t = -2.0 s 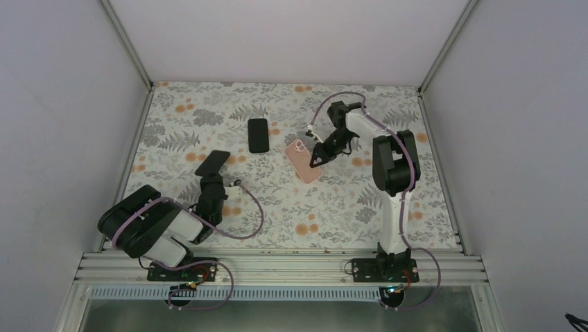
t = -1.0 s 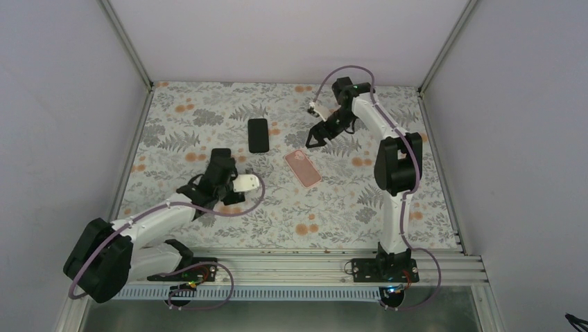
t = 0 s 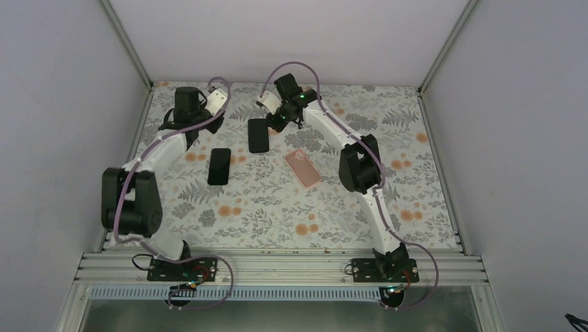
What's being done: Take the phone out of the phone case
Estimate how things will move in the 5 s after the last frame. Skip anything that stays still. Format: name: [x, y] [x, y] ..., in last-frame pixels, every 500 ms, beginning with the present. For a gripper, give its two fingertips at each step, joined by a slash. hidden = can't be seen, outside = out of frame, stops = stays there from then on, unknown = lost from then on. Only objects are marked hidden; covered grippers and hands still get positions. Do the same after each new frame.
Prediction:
robot's left gripper: [217, 106]/[223, 111] [234, 103]/[235, 103] [244, 114]/[244, 114] [255, 117]/[255, 118] [251, 119]/[251, 119] [249, 128]/[249, 128] [249, 145]/[249, 145] [255, 150]/[255, 150] [276, 164]/[277, 164] [240, 108]/[255, 130] [196, 104]/[218, 119]
robot's right gripper: [268, 124]/[270, 122] [274, 130]/[274, 129] [278, 134]/[278, 133] [277, 134]/[277, 134] [275, 136]/[275, 136] [273, 139]/[273, 138] [274, 134]/[274, 134] [276, 131]/[276, 131] [274, 131]/[277, 129] [274, 138]/[289, 125] [262, 148]/[275, 131]

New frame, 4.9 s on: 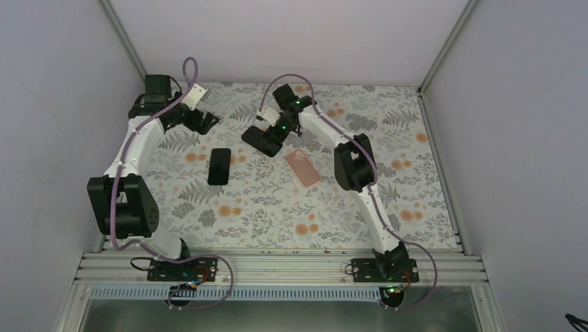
black phone in dark case: [262, 141] [262, 141] [260, 143] [265, 150] [265, 156] [260, 147] [253, 141] [252, 142] [251, 145] [250, 133] [260, 140]
robot's left gripper: [196, 104]/[218, 120] [190, 105]/[213, 119] [191, 107]/[214, 120] [201, 116]/[221, 128] [230, 125]/[242, 133] [236, 132]/[246, 137] [242, 134]/[248, 136] [246, 138]/[247, 139] [246, 139]/[247, 139] [248, 131]/[249, 133] [258, 135]/[259, 138]
robot's right gripper: [263, 147]/[276, 131] [260, 151]/[273, 132] [260, 153]/[270, 138] [266, 160]/[274, 144] [265, 166]/[273, 150] [261, 156]/[270, 138] [251, 147]/[259, 128] [250, 150]/[259, 131] [250, 152]/[259, 131] [260, 148]/[269, 124] [286, 164]/[289, 141]

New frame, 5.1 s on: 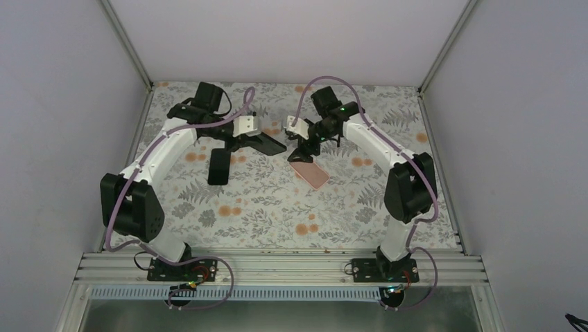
black phone in dark case: [264, 143] [267, 147] [271, 149] [279, 146] [284, 139] [292, 115] [295, 85] [289, 93] [281, 98] [286, 97] [296, 104]
robot's left gripper: [260, 139]/[260, 143] [265, 143]/[264, 147] [269, 146]/[269, 150] [277, 142]/[277, 145] [275, 125]/[274, 138] [261, 106]/[263, 133] [269, 94]/[270, 114] [283, 100]/[281, 119] [287, 104]/[284, 114] [288, 116]/[287, 119] [288, 114]/[288, 117]
robot's right gripper: [289, 160]/[291, 139] [291, 159]/[292, 140] [290, 159]/[291, 140] [279, 151]/[280, 141] [282, 143]/[282, 140] [301, 107]/[302, 104] [296, 92]/[296, 90] [286, 96]/[286, 93] [282, 100]/[282, 97] [280, 106]/[282, 89] [307, 123]/[310, 91]

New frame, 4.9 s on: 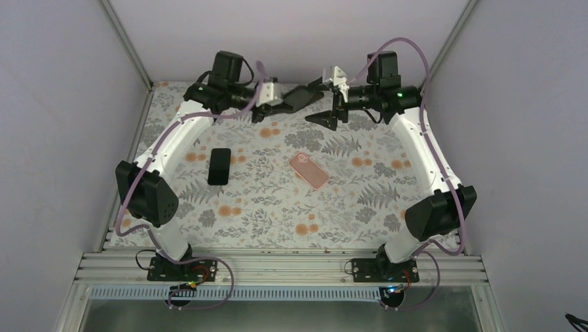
black phone in dark case: [299, 98] [280, 139] [278, 153] [278, 156] [279, 160] [289, 176] [284, 179] [284, 175] stops
robot's left gripper: [292, 105]/[291, 109] [265, 139]/[264, 143] [263, 151]/[263, 154] [265, 153]/[264, 156] [265, 153]/[264, 157] [271, 166]/[270, 169] [268, 173]/[267, 176] [269, 169]/[268, 172] stops
robot's right gripper: [305, 119]/[309, 88] [309, 155]/[309, 128] [299, 159]/[298, 133] [297, 164]/[294, 138] [298, 162]/[295, 136] [306, 146]/[305, 122] [311, 156]/[310, 131] [302, 185]/[300, 160] stops

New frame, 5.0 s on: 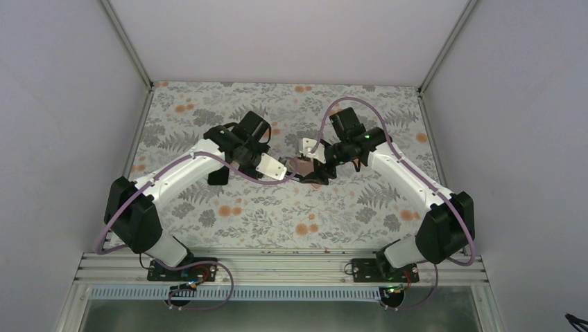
black phone in dark case: [282, 173] [282, 172] [283, 170] [285, 168] [287, 166] [288, 164] [289, 163] [290, 162] [289, 168] [287, 185] [286, 179]
robot's right gripper: [301, 182]/[300, 158] [303, 178]/[302, 156] [303, 175]/[304, 153] [305, 172]/[306, 149] [307, 170]/[309, 147] [309, 169]/[311, 145] [310, 166]/[312, 142] [311, 165]/[313, 140] [314, 151]/[318, 125] [314, 153]/[317, 127] [307, 182]/[307, 159]

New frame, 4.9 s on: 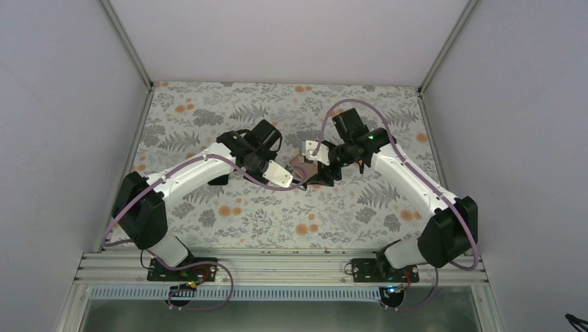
black phone in dark case: [286, 179] [285, 179] [285, 178] [285, 178] [287, 176] [288, 175] [292, 177] [292, 176] [291, 174] [292, 163] [293, 137]
robot's left gripper: [272, 172]/[271, 175] [272, 172]/[271, 175] [273, 171]/[271, 174] [273, 171]/[272, 174] [274, 169]/[272, 172] [273, 169]/[271, 172] [278, 173]/[277, 176] [273, 178]/[272, 181] [277, 168]/[276, 172] [299, 132]/[293, 160] [288, 112]/[291, 140]
robot's right gripper: [307, 183]/[307, 159] [305, 186]/[304, 164] [305, 189]/[304, 168] [306, 186]/[306, 165] [308, 182]/[309, 162] [309, 178]/[311, 158] [304, 175]/[306, 155] [296, 182]/[295, 174] [298, 174]/[298, 172] [300, 159]/[301, 157] [302, 137]/[303, 136]

